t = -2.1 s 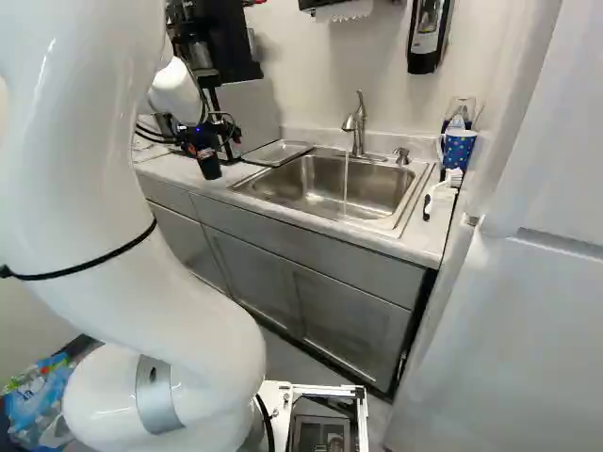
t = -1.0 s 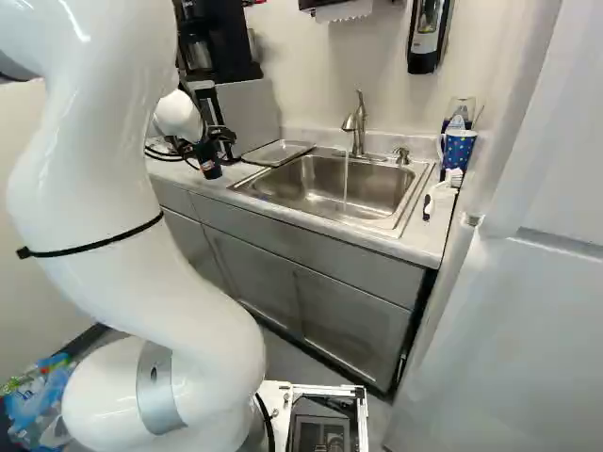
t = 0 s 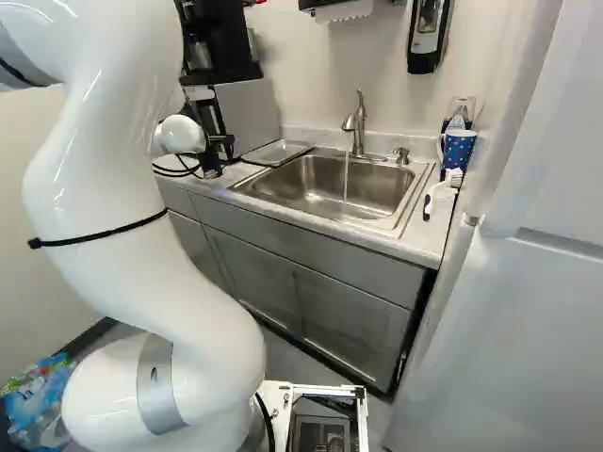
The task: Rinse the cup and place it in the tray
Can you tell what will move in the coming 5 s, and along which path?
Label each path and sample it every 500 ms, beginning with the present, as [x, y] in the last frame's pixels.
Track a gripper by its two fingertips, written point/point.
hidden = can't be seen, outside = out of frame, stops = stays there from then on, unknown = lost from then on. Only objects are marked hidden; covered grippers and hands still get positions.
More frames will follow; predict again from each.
black robot gripper: [195, 139]/[231, 147] [193, 144]/[229, 152] [193, 148]/[229, 155] [192, 153]/[228, 160] [192, 154]/[228, 161] [192, 154]/[228, 162] [193, 154]/[229, 161] [194, 153]/[229, 161] [196, 154]/[228, 160] [198, 154]/[225, 160] [200, 154]/[223, 159]

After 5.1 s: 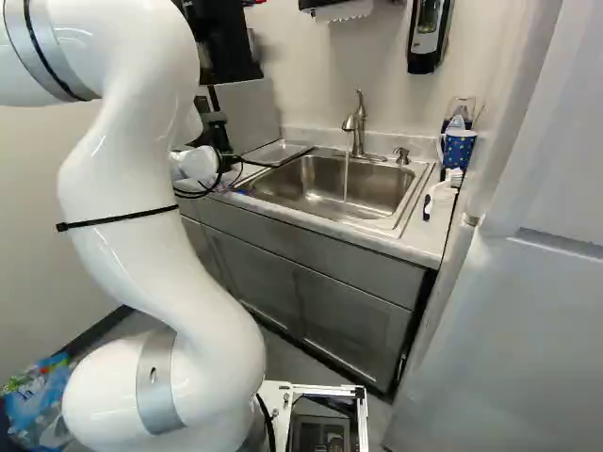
black cup: [210, 159] [211, 152] [214, 143] [223, 137] [238, 132] [253, 131] [269, 131] [284, 134] [297, 143] [307, 153] [320, 161]
black robot gripper: [200, 154]/[222, 159] [201, 147]/[223, 152] [204, 139]/[226, 144] [213, 133]/[236, 137] [228, 129]/[251, 133] [243, 128]/[266, 132] [259, 128]/[281, 132] [274, 132]/[296, 135] [287, 141]/[309, 144] [297, 151]/[318, 154] [309, 160]/[331, 162]

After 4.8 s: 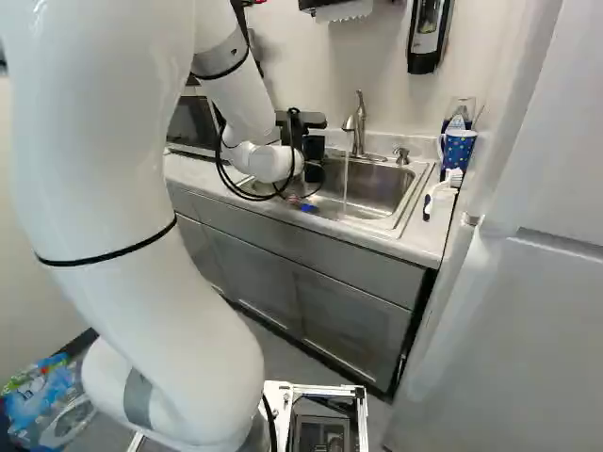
black cup: [315, 159] [327, 164] [342, 162] stops
black robot gripper: [304, 157]/[326, 160] [317, 163]/[338, 166] [332, 161]/[354, 164] stops

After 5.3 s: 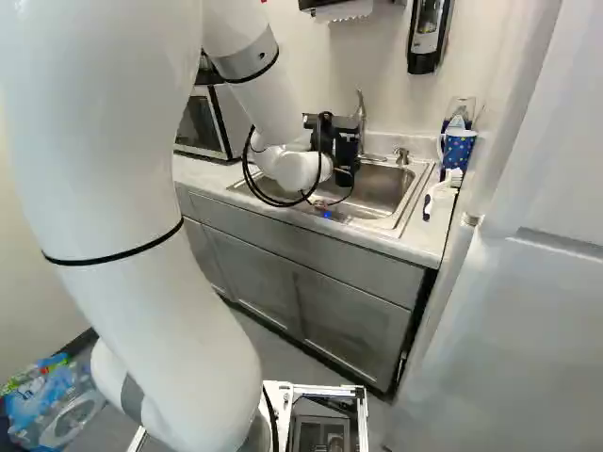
black cup: [346, 162] [346, 162] [346, 162] [346, 162] [346, 162] [345, 162] [341, 162] [331, 162] [319, 157] [309, 148] [299, 140]
black robot gripper: [334, 161]/[357, 164] [334, 161]/[357, 164] [334, 161]/[357, 164] [334, 161]/[357, 164] [334, 161]/[357, 164] [334, 161]/[357, 164] [331, 161]/[353, 164] [320, 161]/[342, 164] [309, 156]/[330, 159] [299, 147]/[320, 150] [289, 138]/[310, 141]

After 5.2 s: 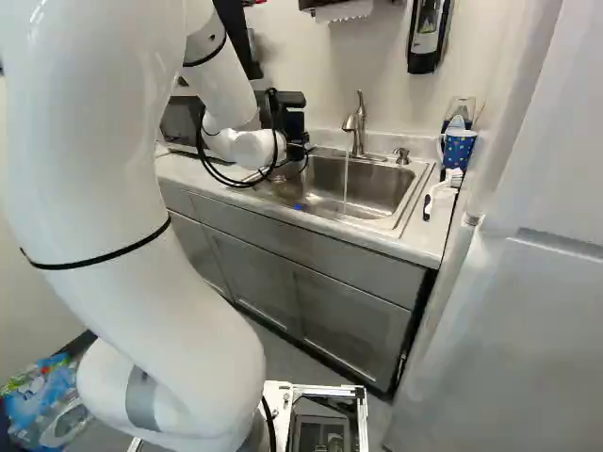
black robot gripper: [285, 135]/[306, 137] [285, 135]/[306, 138] [285, 131]/[304, 140] [286, 129]/[302, 144] [288, 128]/[300, 146] [291, 128]/[298, 148] [293, 129]/[296, 150] stops

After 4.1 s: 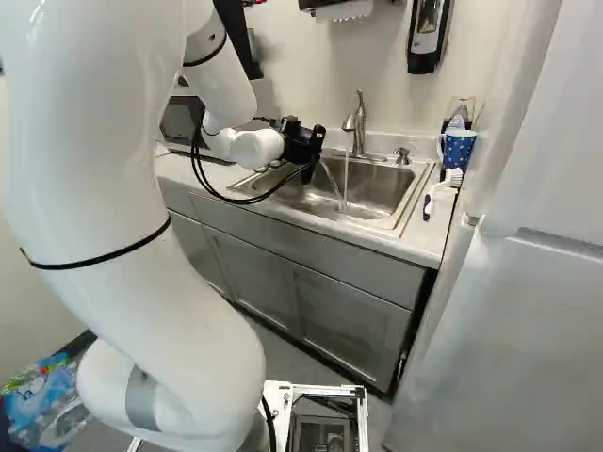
black robot gripper: [299, 131]/[291, 152] [298, 131]/[292, 151] [297, 130]/[293, 151] [295, 129]/[294, 150] [293, 128]/[296, 149] [290, 127]/[298, 147] [287, 128]/[301, 145] [285, 130]/[303, 143] [285, 133]/[306, 139] [285, 135]/[306, 136] [282, 135]/[304, 134]

